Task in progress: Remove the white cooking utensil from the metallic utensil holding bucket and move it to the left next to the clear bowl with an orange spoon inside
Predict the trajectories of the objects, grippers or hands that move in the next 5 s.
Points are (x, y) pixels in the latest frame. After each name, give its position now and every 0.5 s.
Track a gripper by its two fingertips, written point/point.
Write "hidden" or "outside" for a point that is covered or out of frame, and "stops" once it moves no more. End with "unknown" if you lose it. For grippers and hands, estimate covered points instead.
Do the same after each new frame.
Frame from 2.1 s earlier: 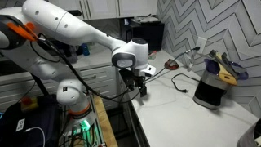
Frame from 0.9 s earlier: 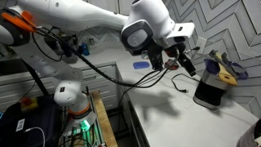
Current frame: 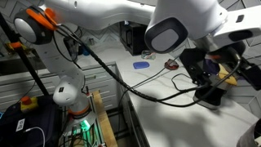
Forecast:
white cooking utensil: hidden hidden hidden hidden hidden hidden hidden hidden (249, 133) (240, 124) (240, 120)
metallic utensil bucket: (259, 138) (259, 138) (259, 138) (259, 138) (259, 138) (259, 138) (259, 138) (255, 138) (248, 137) (238, 132) (237, 131)
gripper: (259, 88)/(237, 71) outside/(252, 95) outside/(259, 111) outside/(258, 103) outside/(258, 113) outside outside outside outside/(246, 129) (252, 140)/(231, 118) (251, 130)/(232, 109)

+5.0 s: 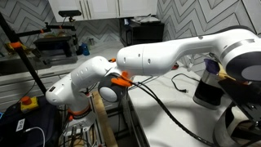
white cooking utensil: (240, 120) (241, 126) (239, 130) (239, 132) (240, 135) (240, 135) hidden hidden hidden hidden (204, 30)
metallic utensil bucket: (237, 131) (237, 131) (237, 131) (238, 132) (239, 133) (238, 133) (236, 129) (232, 123) stops
light wooden spoon: hidden hidden hidden hidden hidden hidden (253, 133) (247, 125) (244, 120) stops
reddish-brown wooden spoon: hidden hidden hidden hidden hidden hidden (252, 112) (249, 101) (248, 96) (248, 94) (248, 94)
gripper: (251, 130)/(232, 109) (239, 130)/(228, 111) (240, 130)/(232, 111) (243, 134)/(236, 115) (236, 133)/(231, 117) (235, 129)/(233, 122) (250, 112)/(249, 109) outside outside/(259, 76) (229, 44)/(227, 43) (206, 26)/(204, 26)

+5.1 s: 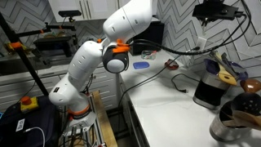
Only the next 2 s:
white cooking utensil: (204, 30) (192, 33) (171, 35) (167, 43) (166, 54)
gripper: (206, 26)/(204, 26) (193, 30)/(192, 30) (169, 32)/(168, 32) (160, 41)/(159, 41) (163, 52)/(162, 51)

